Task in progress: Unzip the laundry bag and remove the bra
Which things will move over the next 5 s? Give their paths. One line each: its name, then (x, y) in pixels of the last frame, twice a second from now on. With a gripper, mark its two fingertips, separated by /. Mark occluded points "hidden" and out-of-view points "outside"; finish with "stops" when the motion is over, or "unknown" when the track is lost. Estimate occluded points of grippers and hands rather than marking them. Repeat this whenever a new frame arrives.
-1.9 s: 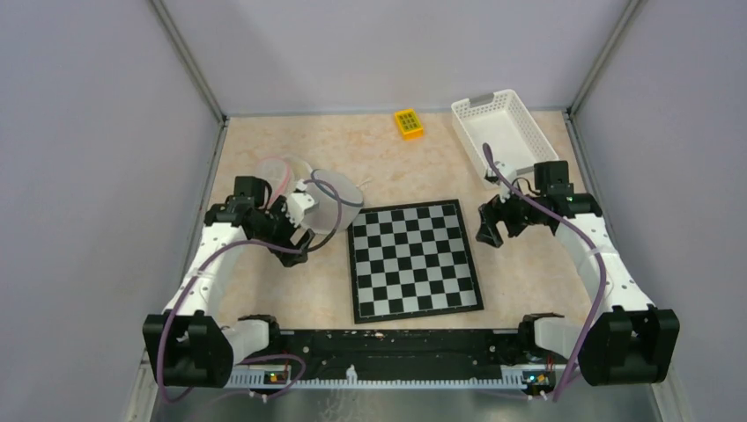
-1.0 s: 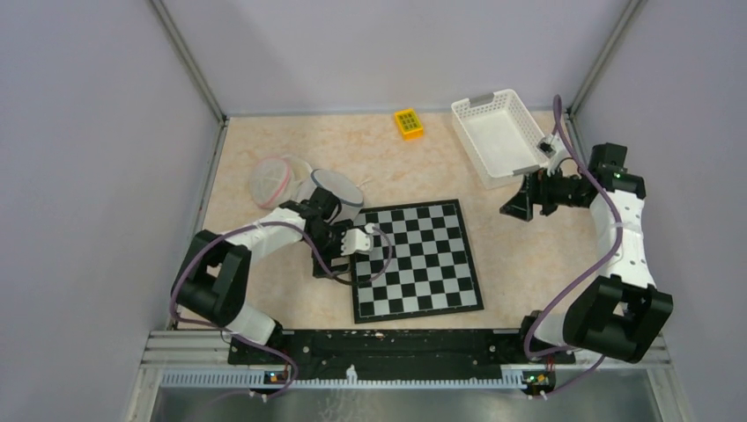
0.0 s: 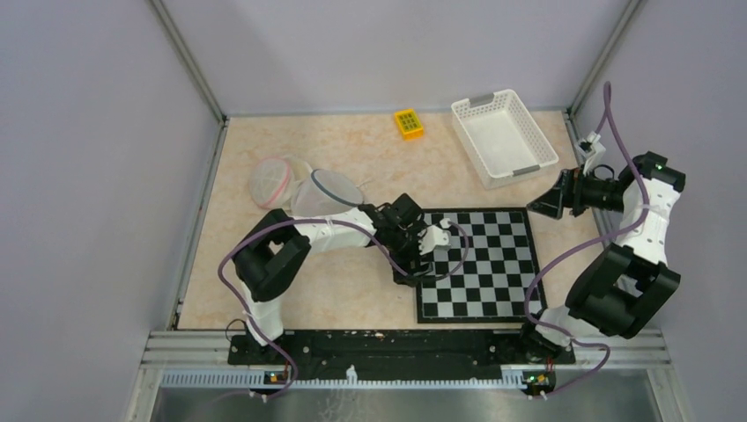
black and white chessboard: (480, 265) (516, 263) (523, 261) stops
white mesh laundry bag with grey zipper: (328, 202) (328, 202) (328, 202) (328, 202) (328, 202) (340, 208) (369, 226) (386, 242) (389, 249) (385, 242) (386, 239)
robot's left gripper: (412, 258)/(415, 286) (449, 256)/(457, 281) (447, 250)/(455, 273) (350, 160)/(372, 178) (306, 177)/(334, 184) (333, 191)/(342, 194) (365, 209)/(365, 209) (375, 221)/(375, 221) (377, 227)/(377, 227) (365, 203)/(375, 217) (367, 224)/(373, 259)
robot's right gripper: (528, 206)/(543, 200) (532, 205)/(546, 200) (520, 199)/(535, 194) (473, 195)/(489, 183) (461, 203)/(477, 191) (458, 203)/(474, 190) (452, 206)/(466, 193) (424, 227)/(432, 214) (404, 242)/(407, 235) (401, 232)/(401, 232) (400, 222)/(401, 222)

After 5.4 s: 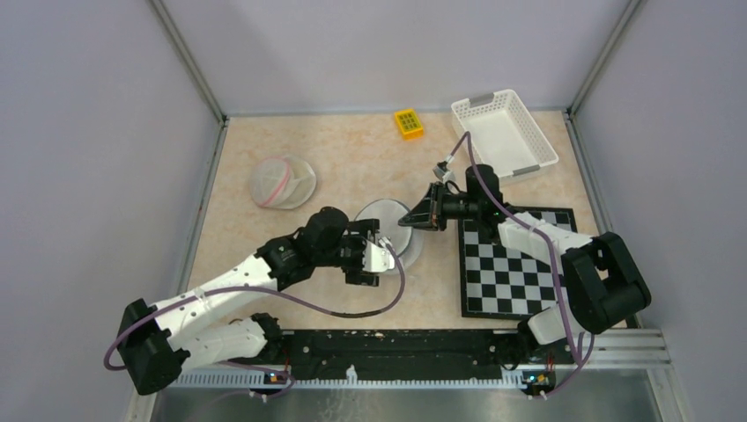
white mesh laundry bag with grey zipper: (388, 237) (391, 243) (391, 252) (388, 266) (388, 273) (390, 276) (390, 275) (392, 271) stops
robot's left gripper: (379, 235)/(379, 270) (382, 242)/(383, 255) (378, 250)/(378, 250) (375, 251)/(375, 251) (379, 257)/(379, 257) (379, 257)/(379, 257) (380, 258)/(380, 258) (363, 226)/(360, 255) (364, 223)/(365, 258) (379, 235)/(379, 247) (379, 249)/(379, 249)
robot's right gripper: (399, 222)/(400, 222) (399, 220)/(399, 220) (402, 208)/(407, 212) (425, 215)/(429, 197) (423, 250)/(424, 229) (401, 259)/(400, 239) (399, 254)/(399, 246) (402, 246)/(402, 246) (400, 241)/(400, 241) (399, 241)/(399, 240) (409, 254)/(412, 239)

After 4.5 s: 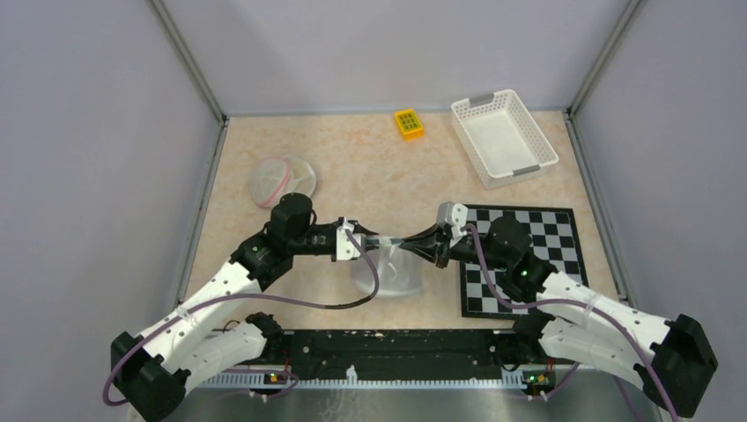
robot's left gripper: (378, 235)/(378, 246) (379, 249)/(379, 249) (379, 251)/(379, 251) (383, 252)/(383, 252) (384, 255)/(384, 255) (380, 243)/(379, 255) (379, 236)/(380, 248) (381, 234)/(384, 245) (384, 233)/(387, 245) (385, 235)/(388, 245) (388, 239)/(389, 246)
robot's right gripper: (400, 241)/(400, 241) (410, 256)/(413, 239) (410, 256)/(413, 234) (394, 257)/(396, 236) stops

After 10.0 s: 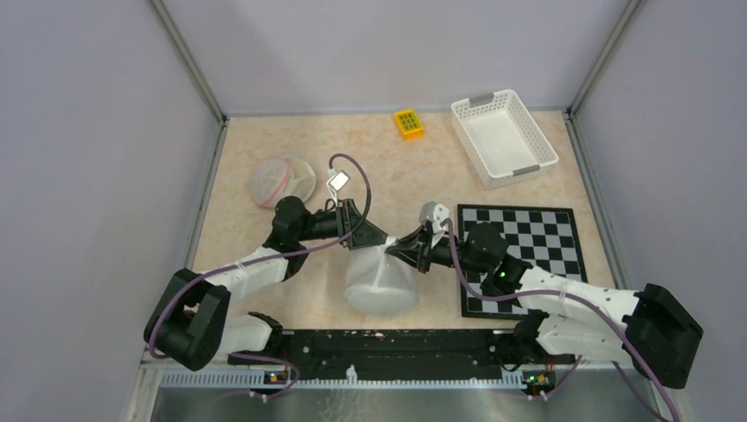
white mesh laundry bag with grey zipper: (381, 279) (379, 275) (377, 276) (379, 276) (379, 272) (379, 271) (378, 271) (376, 263) (375, 256) (375, 250) (377, 248)
robot's left gripper: (390, 237)/(391, 239) (391, 236)/(391, 237) (381, 237)/(382, 239) (390, 241)/(391, 242) (384, 231)/(384, 234) (353, 210)/(357, 226) (382, 230)/(380, 251) (376, 241)/(376, 241) (368, 229)/(368, 229) (371, 224)/(371, 224) (373, 225)/(373, 225)
robot's right gripper: (384, 247)/(384, 247) (382, 246)/(382, 245) (382, 248)/(382, 248) (382, 251)/(383, 250) (383, 245)/(383, 245) (383, 248)/(383, 247) (381, 249)/(381, 249) (385, 239)/(386, 235) (399, 217)/(406, 208) (396, 217)/(402, 211) (389, 213)/(390, 212)

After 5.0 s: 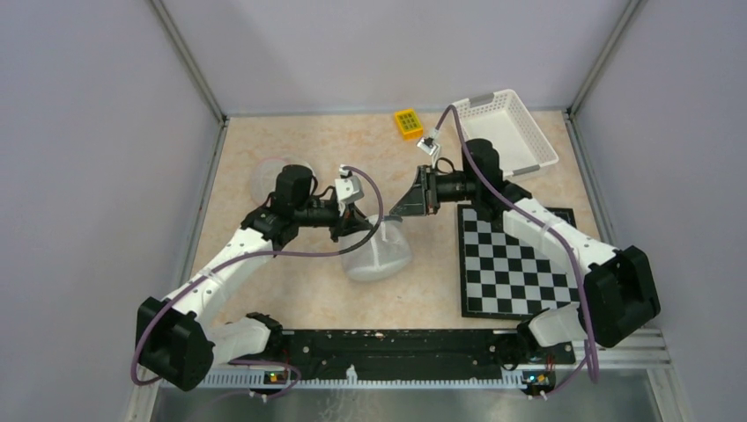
white mesh laundry bag with grey zipper: (377, 248) (378, 250) (379, 252) (382, 256) (382, 259) (382, 261) (382, 262) (382, 264) (379, 263) stops
robot's left gripper: (373, 225)/(373, 225) (374, 225)/(374, 225) (375, 227)/(375, 227) (377, 231)/(377, 231) (378, 234)/(378, 234) stops
robot's right gripper: (389, 213)/(391, 212) (385, 221)/(387, 221) (382, 222)/(384, 222) (382, 223)/(384, 223) (382, 225)/(384, 225) (383, 228)/(384, 228) (385, 229)/(386, 228) (383, 230)/(384, 229) (383, 231)/(383, 231) (388, 225)/(388, 225) (391, 223)/(393, 222)

